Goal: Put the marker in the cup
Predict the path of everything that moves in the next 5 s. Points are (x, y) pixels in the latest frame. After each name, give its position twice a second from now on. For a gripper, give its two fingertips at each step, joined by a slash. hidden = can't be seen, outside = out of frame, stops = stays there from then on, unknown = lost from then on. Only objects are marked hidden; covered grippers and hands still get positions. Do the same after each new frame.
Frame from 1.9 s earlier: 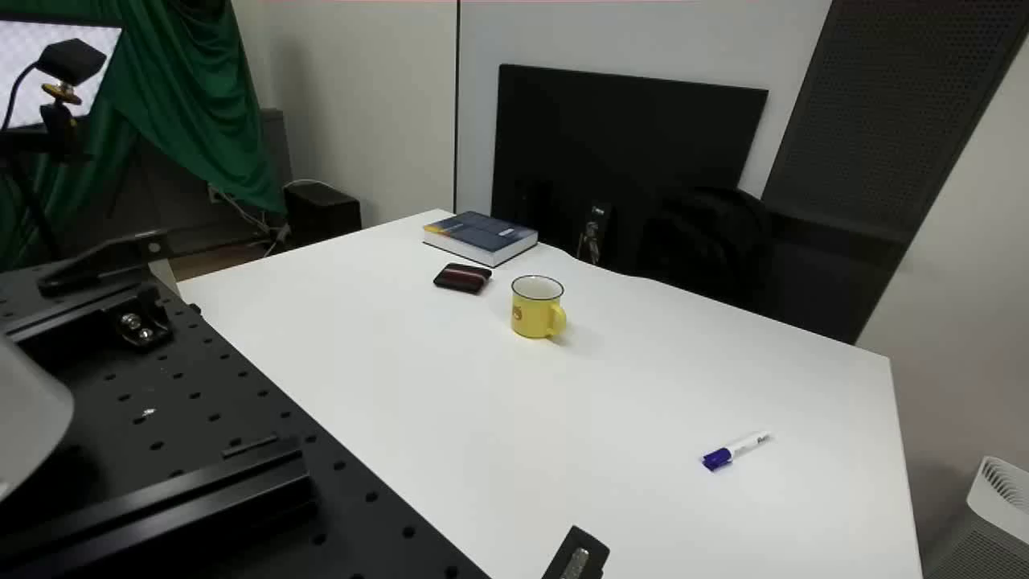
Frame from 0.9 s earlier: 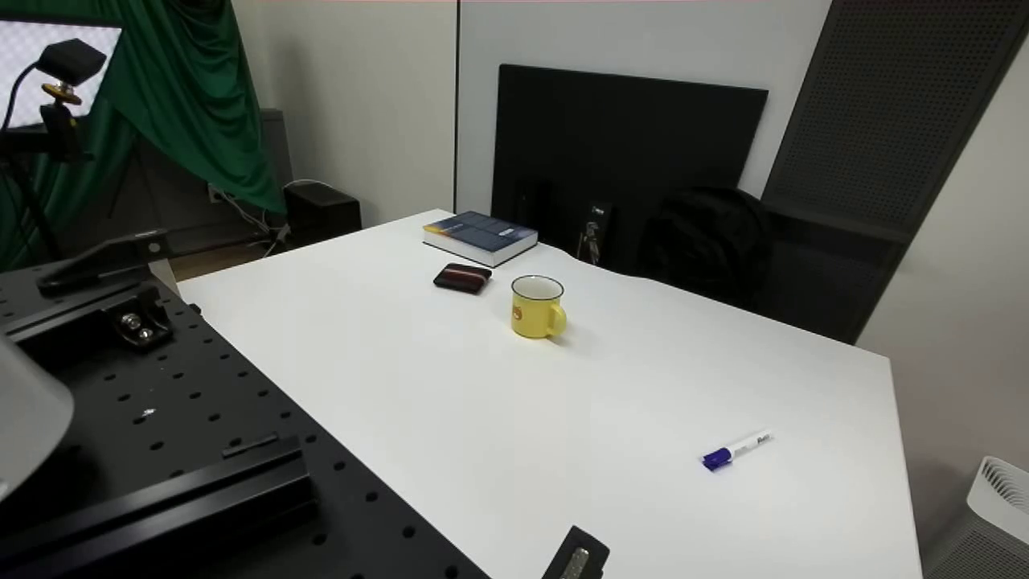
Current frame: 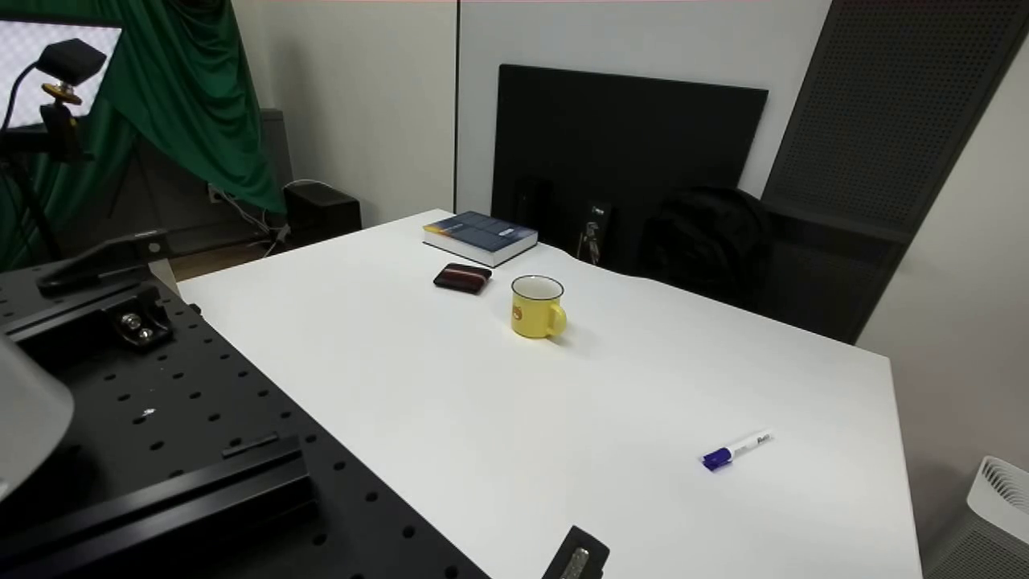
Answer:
gripper: outside (963, 101)/(811, 75) (989, 212)/(839, 169) (1009, 250)/(855, 200) (997, 250)/(848, 201) (887, 278)/(784, 237) (864, 330)/(777, 289) (858, 362)/(783, 321) (816, 394)/(757, 354) (809, 412)/(752, 372) (807, 416)/(749, 377)

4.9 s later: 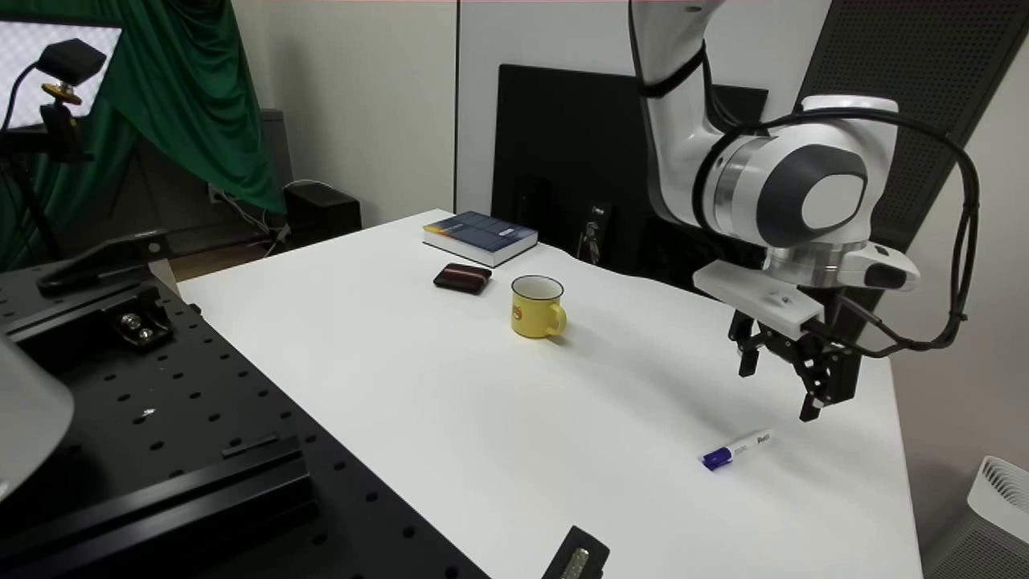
white marker with blue cap: (736, 449) (736, 449) (736, 449) (736, 449) (736, 449) (736, 451) (735, 454) (711, 427) (691, 390) (678, 334) (659, 280)
gripper: (808, 414)/(750, 375) (801, 425)/(745, 385) (794, 442)/(740, 399) (793, 459)/(740, 415) (786, 467)/(735, 421) (772, 467)/(732, 430) (760, 456)/(747, 444) (743, 440)/(734, 432) (707, 390)/(698, 384) (699, 328)/(691, 323) (671, 269)/(663, 265)

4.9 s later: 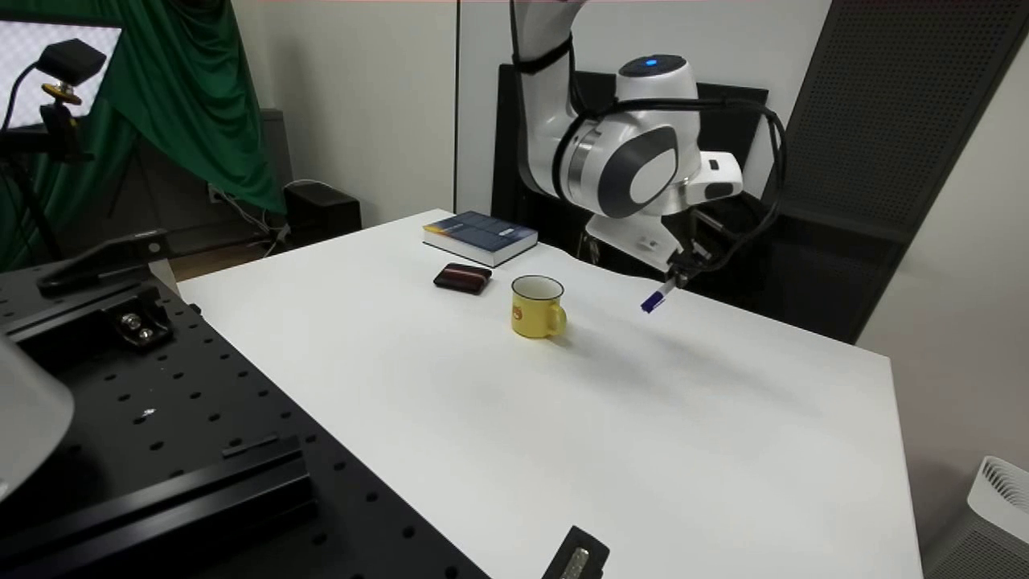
white marker with blue cap: (666, 289) (641, 255) (616, 220) (587, 233) (547, 255) (521, 274) (547, 248) (555, 244) (559, 243) stops
gripper: (683, 283)/(674, 279) (657, 229)/(649, 225) (640, 194)/(632, 189) (602, 228)/(594, 223) (566, 251)/(559, 245) (538, 271)/(532, 264) (566, 243)/(559, 237) (580, 238)/(574, 231) stops

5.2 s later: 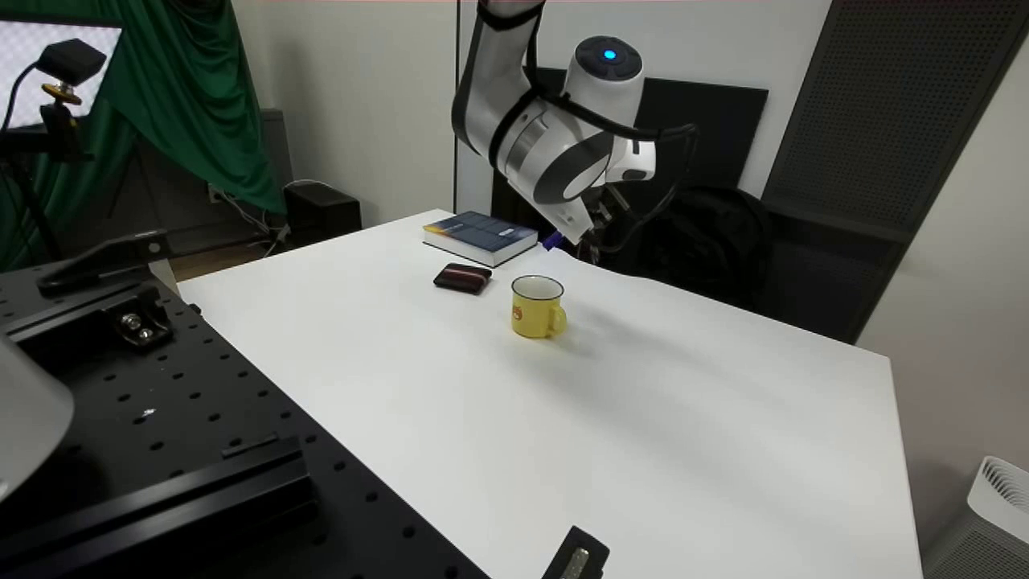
white marker with blue cap: (564, 232) (558, 230) (548, 242) (549, 254) (553, 262) (558, 269) (555, 277) (544, 282) (541, 284) (539, 289) (537, 293)
gripper: (581, 226)/(574, 220) (574, 218)/(567, 213) (562, 234)/(555, 229) (564, 246)/(557, 241) (567, 254)/(560, 249) (574, 261)/(568, 255) (571, 269)/(565, 264) (559, 274)/(553, 269) (565, 280)/(547, 265) (564, 279)/(531, 252) (560, 261)/(525, 236)

